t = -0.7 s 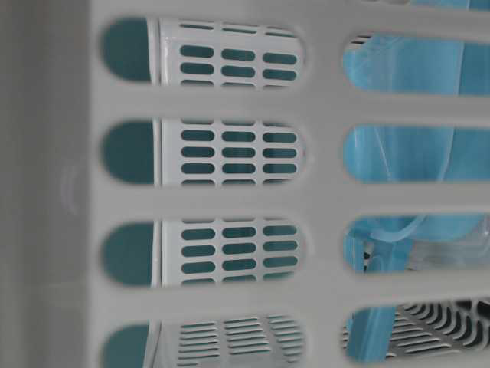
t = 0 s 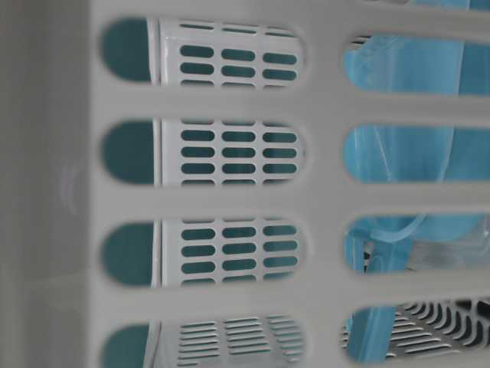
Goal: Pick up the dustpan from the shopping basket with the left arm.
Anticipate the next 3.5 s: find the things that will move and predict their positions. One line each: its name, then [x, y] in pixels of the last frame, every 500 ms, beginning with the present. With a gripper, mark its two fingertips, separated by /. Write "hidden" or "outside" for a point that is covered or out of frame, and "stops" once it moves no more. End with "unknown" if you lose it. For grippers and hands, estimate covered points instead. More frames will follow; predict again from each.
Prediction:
blue dustpan: [421, 142] [421, 142] [421, 142] [421, 142] [419, 144] [270, 139] [48, 158] [42, 161]
black gripper: outside outside [221, 259]/[224, 291] [364, 282]/[411, 311] [398, 278]/[430, 305] [274, 268]/[281, 287] [111, 265]/[118, 276] outside

